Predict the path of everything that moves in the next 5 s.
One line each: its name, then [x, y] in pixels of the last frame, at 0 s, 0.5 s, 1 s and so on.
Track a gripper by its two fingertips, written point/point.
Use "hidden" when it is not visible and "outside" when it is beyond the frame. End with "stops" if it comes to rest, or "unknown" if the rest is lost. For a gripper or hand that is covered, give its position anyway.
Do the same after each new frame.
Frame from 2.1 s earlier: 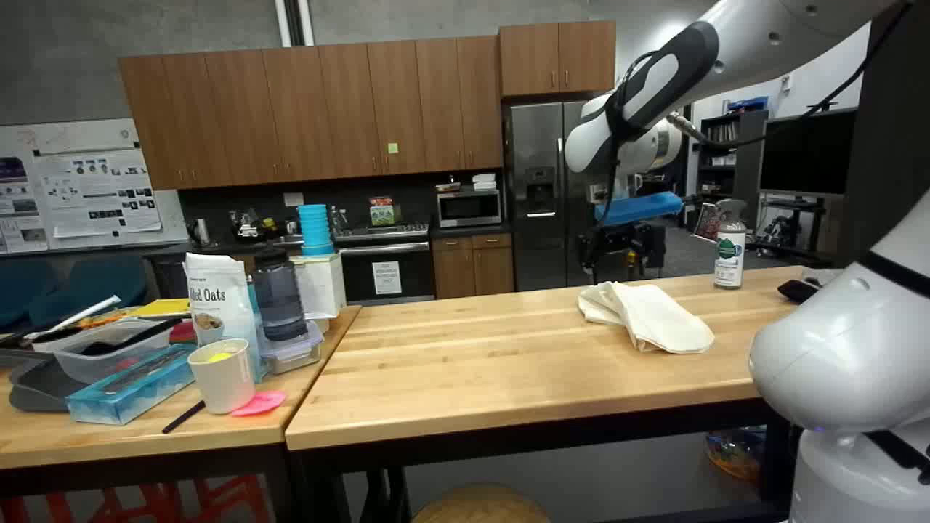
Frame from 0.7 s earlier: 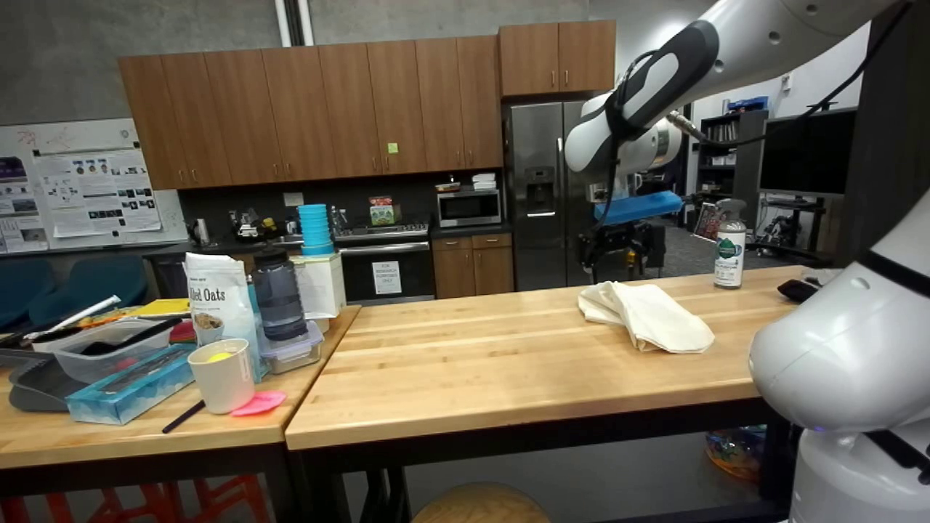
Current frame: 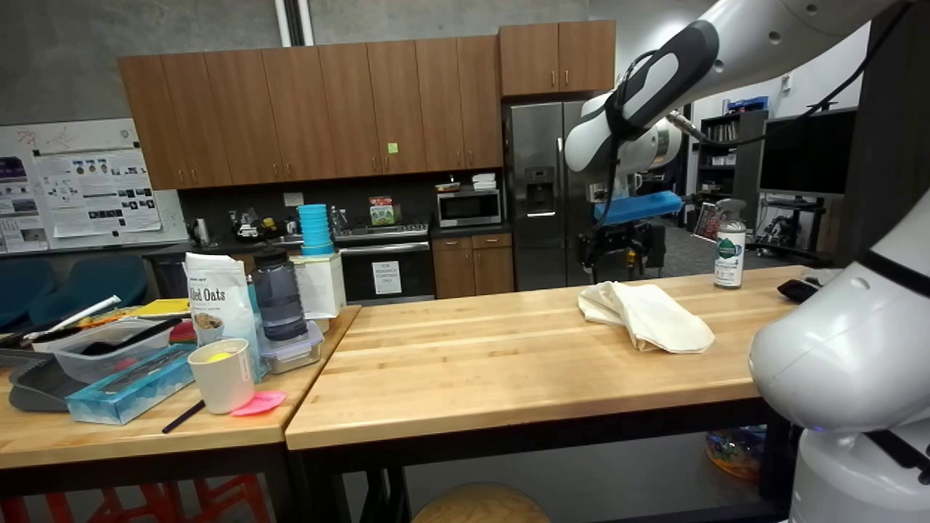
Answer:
cream cloth towel: [647, 317] [647, 317] [647, 317] [647, 317] [647, 317] [647, 317] [647, 317] [645, 317] [641, 318] [637, 318] [623, 321]
gripper: [637, 277]/[596, 285] [637, 277]/[596, 285] [640, 274]/[600, 284] [675, 240]/[635, 251] [713, 259]/[672, 269] [717, 273]/[676, 283] [714, 282]/[675, 292] [693, 278]/[658, 288] [688, 283]/[653, 294] [640, 293]/[608, 305] [629, 293]/[598, 306]

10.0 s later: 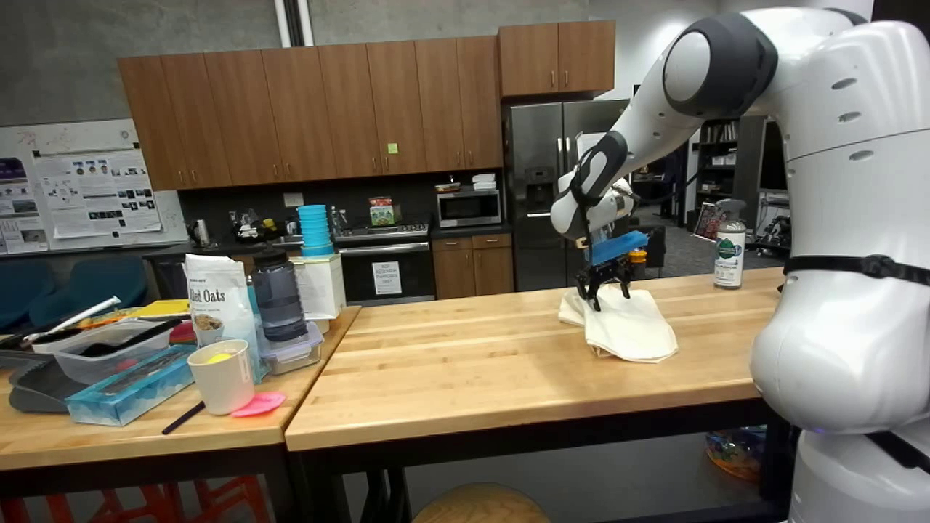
gripper: [627, 299]/[600, 311] [627, 297]/[597, 310] [636, 299]/[606, 312] [646, 286]/[617, 300] [604, 264]/[579, 281] [583, 284]/[559, 302] [588, 283]/[565, 301] [597, 283]/[573, 301] [613, 296]/[587, 314] [623, 309]/[602, 323] [622, 313]/[607, 323]

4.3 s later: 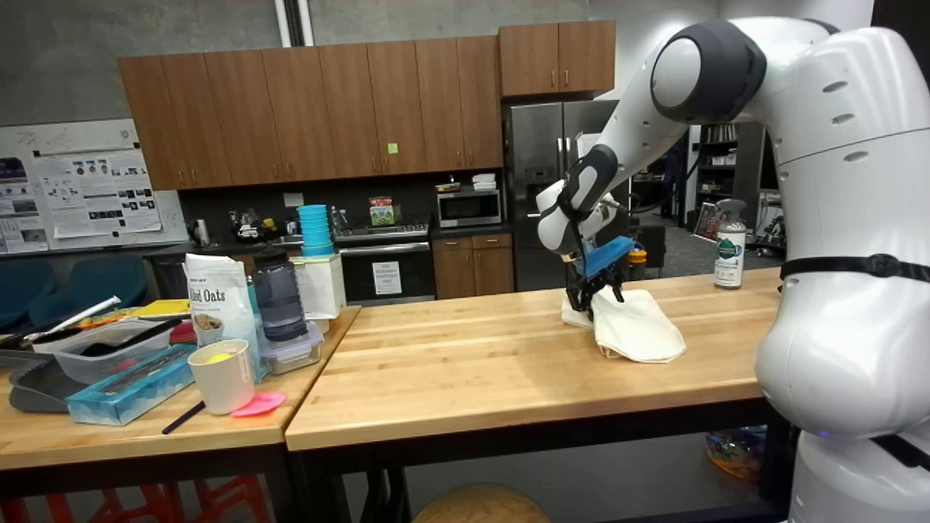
cream cloth towel: [626, 323] [627, 322] [628, 322] [626, 321] [574, 322] [523, 322] [509, 334] [558, 325] [620, 315] [619, 303] [599, 299]
gripper: [621, 303]/[595, 321] [622, 312]/[607, 323] [621, 314]/[608, 323] [610, 316]/[610, 317] [585, 302]/[584, 303] [525, 300]/[524, 301] [509, 332]/[508, 333] [562, 319]/[562, 321] [626, 301]/[625, 302] [643, 281]/[642, 282] [606, 280]/[605, 280]

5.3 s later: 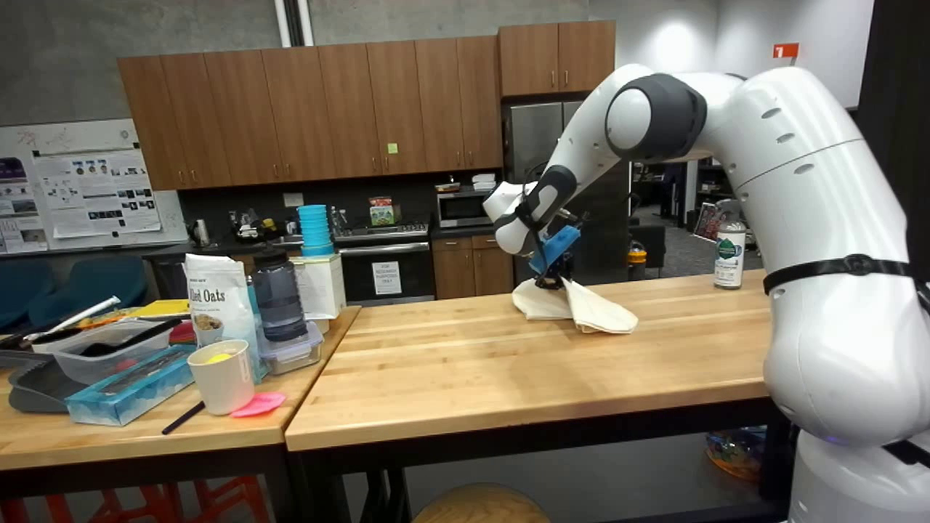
cream cloth towel: [574, 305] [534, 313] [504, 317] [545, 300] [587, 290] [607, 303] [578, 329] [541, 330] [543, 316] [575, 312] [618, 324]
gripper: [573, 292]/[572, 293] [512, 315]/[512, 316] [499, 319]/[498, 320] [553, 282]/[553, 283] [593, 263]/[592, 264] [619, 277]/[618, 278] [582, 312]/[581, 313] [529, 322]/[528, 324] [540, 301]/[539, 302] [582, 279]/[581, 280] [622, 293]/[621, 295]

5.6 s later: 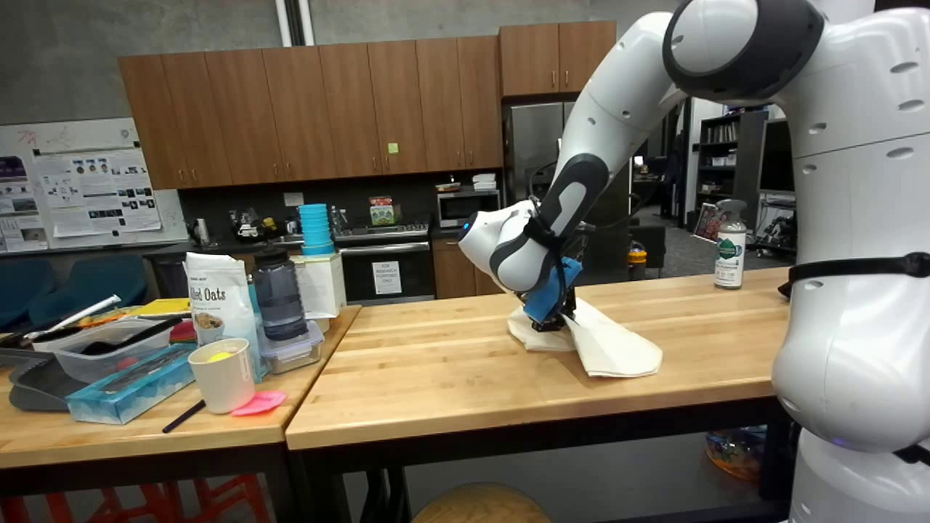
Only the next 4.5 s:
cream cloth towel: [589, 338] [520, 343] [470, 336] [442, 294] [516, 252] [602, 230] [696, 250] [734, 265] [690, 268] [640, 288]
gripper: [576, 329]/[575, 330] [505, 349]/[504, 350] [461, 343]/[460, 344] [454, 262]/[454, 263] [514, 197]/[513, 198] [606, 189]/[605, 190] [707, 217]/[705, 219] [748, 229]/[746, 230] [694, 235]/[693, 236] [635, 257]/[634, 258]

